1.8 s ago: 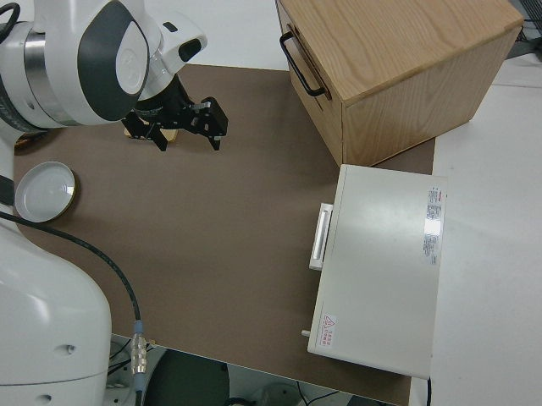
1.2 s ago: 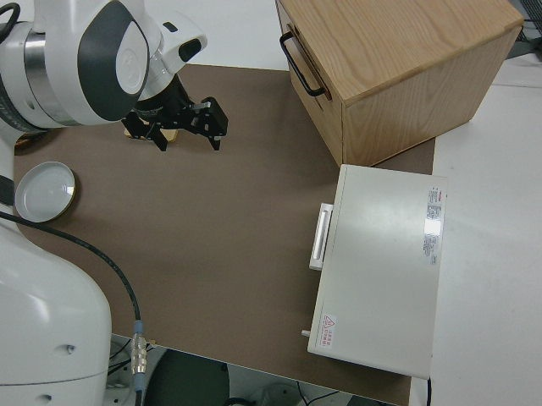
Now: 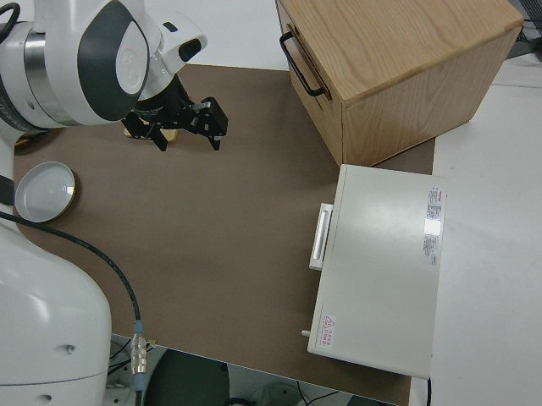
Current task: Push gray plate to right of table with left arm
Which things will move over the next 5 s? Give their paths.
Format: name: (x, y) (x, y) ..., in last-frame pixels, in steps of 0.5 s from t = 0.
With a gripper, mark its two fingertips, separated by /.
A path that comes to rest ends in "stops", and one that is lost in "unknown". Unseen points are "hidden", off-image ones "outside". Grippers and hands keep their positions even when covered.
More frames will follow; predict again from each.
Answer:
gray plate: (45, 192) (45, 192) (45, 192) (45, 192) (45, 192) (45, 192) (45, 192) (42, 195) (40, 198) (50, 198) (61, 198)
left gripper: outside outside outside outside (13, 201)/(19, 195) (18, 202)/(24, 196) (23, 202)/(28, 199) (21, 202)/(25, 199) (19, 202)/(21, 199) (28, 204)/(30, 200) (38, 205)/(40, 202)

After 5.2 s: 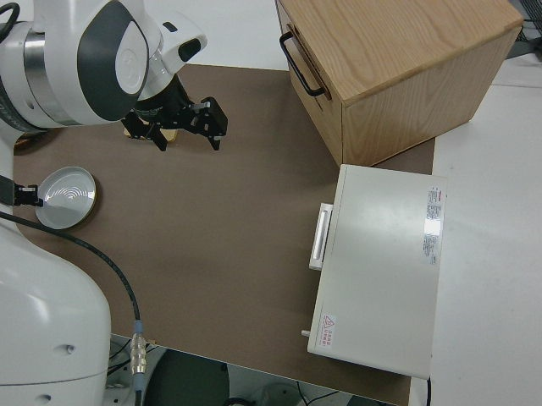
gray plate: (65, 198) (92, 199) (117, 201) (142, 203) (166, 206) (187, 210) (201, 216) (214, 221) stops
left gripper: (42, 206)/(43, 202) (67, 209)/(69, 205) (91, 212)/(94, 208) (115, 215)/(118, 212) (140, 220)/(142, 217) (160, 224)/(162, 222) (173, 229)/(175, 226) (185, 234)/(188, 231) (173, 229)/(188, 222) (159, 223)/(186, 211) (129, 208)/(164, 194)

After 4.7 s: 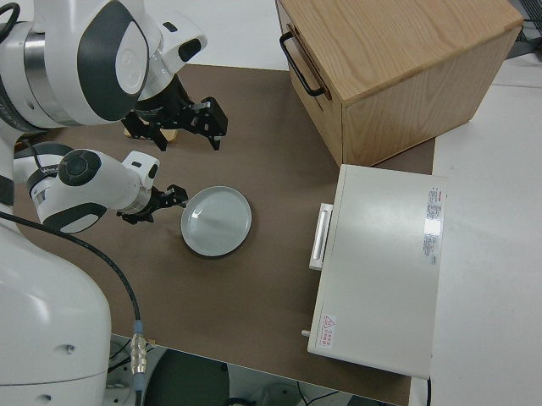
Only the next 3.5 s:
left gripper: (152, 221)/(185, 206) (109, 196)/(145, 183) (83, 181)/(121, 170) outside outside outside outside outside

